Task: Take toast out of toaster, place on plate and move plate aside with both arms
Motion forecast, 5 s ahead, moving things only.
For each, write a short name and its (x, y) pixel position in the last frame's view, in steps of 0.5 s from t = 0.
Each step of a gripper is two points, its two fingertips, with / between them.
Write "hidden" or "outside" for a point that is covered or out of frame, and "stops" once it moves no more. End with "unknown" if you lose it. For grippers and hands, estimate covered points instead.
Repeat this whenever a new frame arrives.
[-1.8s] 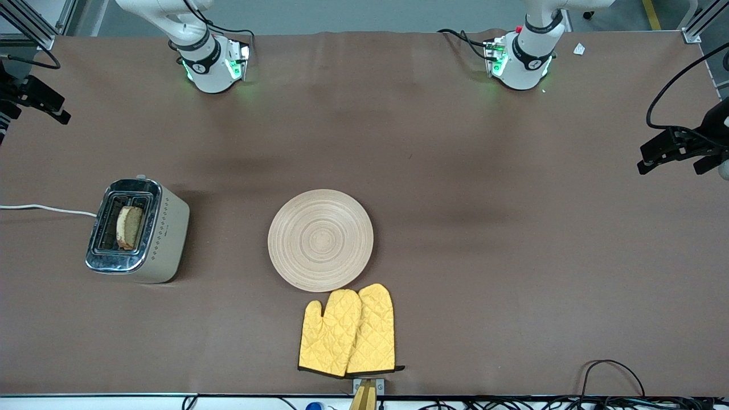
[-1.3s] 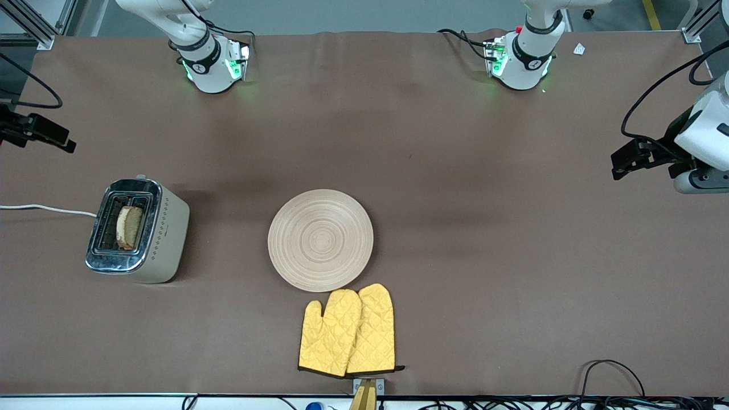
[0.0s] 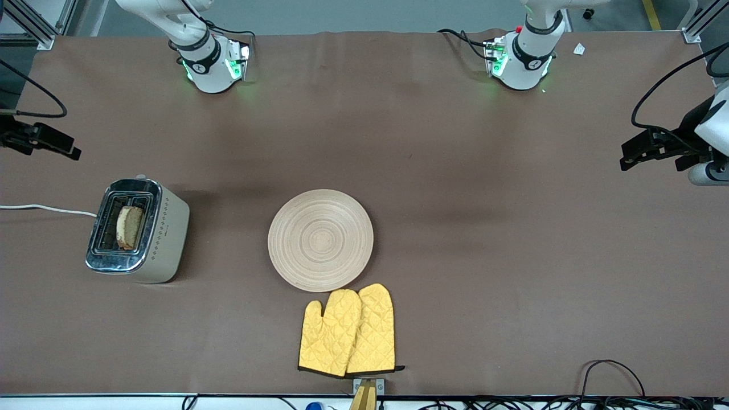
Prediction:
slice of toast: (132, 228) (132, 228) (132, 228) (132, 228) (132, 228) (132, 228) (127, 225) (120, 220) (111, 206) (178, 207) (237, 217)
robot's left gripper: (624, 166)/(674, 167) (619, 166)/(668, 166) (616, 165)/(664, 165) stops
robot's right gripper: (34, 152)/(78, 156) (47, 170)/(89, 175) (73, 195)/(111, 199) (84, 218)/(120, 223) (98, 226)/(133, 230) (108, 227)/(133, 230) (123, 229)/(127, 230) (102, 218)/(104, 218) (91, 202)/(94, 203) (161, 203)/(163, 203) (230, 221)/(232, 222)

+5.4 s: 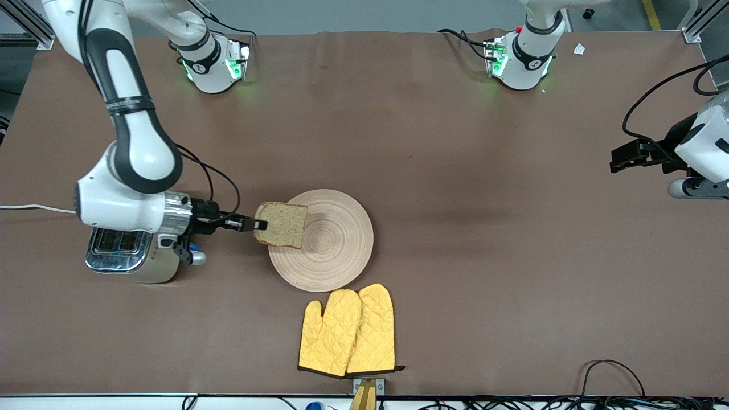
slice of toast: (280, 224) (303, 227) (319, 232) (311, 234) (302, 234) stops
robot's left gripper: (613, 169)/(661, 169) (609, 163)/(656, 164) (580, 167)/(621, 170) (533, 188)/(563, 192) (490, 201)/(514, 201) (442, 200)/(465, 199) (404, 203)/(425, 201) (381, 210)/(401, 205) (375, 215)/(393, 211) (358, 216)/(378, 216) (356, 220)/(374, 222)
robot's right gripper: (265, 224)/(267, 225) (295, 226)/(296, 226) (303, 231)/(305, 231) (296, 232)/(297, 232) (281, 234)/(282, 235) (277, 234)/(285, 235) (278, 231)/(289, 233) (259, 227)/(271, 228) (209, 226)/(228, 227) (138, 218)/(171, 217) (47, 223)/(93, 221)

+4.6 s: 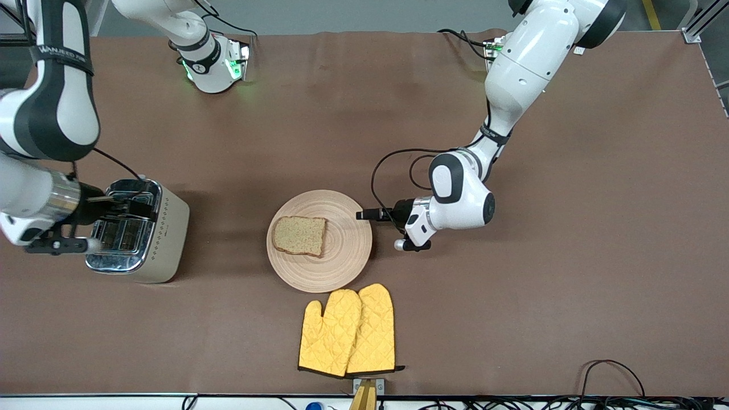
slice of toast: (300, 236) (300, 236) (300, 236) (299, 236) (298, 236) (298, 235) (321, 235) (362, 237) (412, 237) (481, 235) (495, 238)
round wooden plate: (319, 240) (319, 240) (319, 240) (319, 240) (318, 240) (317, 240) (341, 242) (383, 245) (435, 246) (505, 243) (519, 244)
robot's left gripper: (357, 216)/(376, 216) (357, 220)/(374, 223) (359, 223)/(374, 226) (359, 226)/(368, 227) (359, 225)/(364, 227) (361, 226)/(363, 226) (366, 232)/(368, 232) (411, 242)/(413, 242) (481, 236)/(482, 237) (555, 233)/(556, 234) (563, 234)/(563, 235)
robot's right gripper: (120, 219)/(155, 217) (34, 221)/(82, 218) outside/(40, 176) (11, 167)/(60, 163) (11, 168)/(61, 163) (13, 168)/(63, 163) (20, 168)/(69, 163) (19, 167)/(68, 162) (16, 166)/(66, 162) (19, 163)/(68, 159) (18, 159)/(66, 155)

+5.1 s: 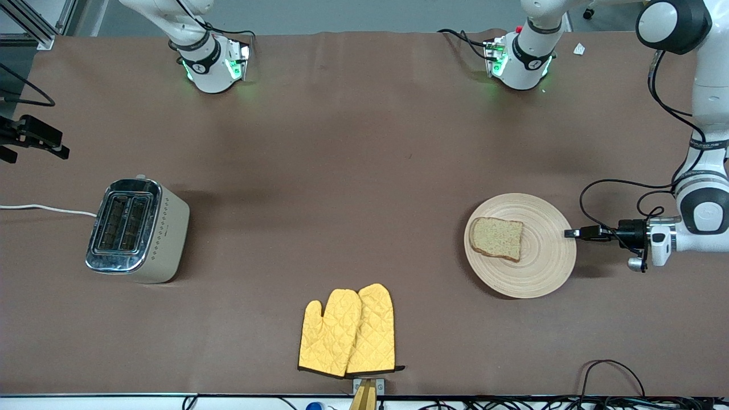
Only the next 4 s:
robot's left gripper: (566, 234)/(566, 235) (584, 237)/(588, 239) (618, 240)/(632, 247) (634, 245)/(662, 255) (621, 227)/(657, 237) (594, 176)/(641, 182) (605, 164)/(653, 169) (593, 152)/(643, 158) (603, 150)/(654, 157)

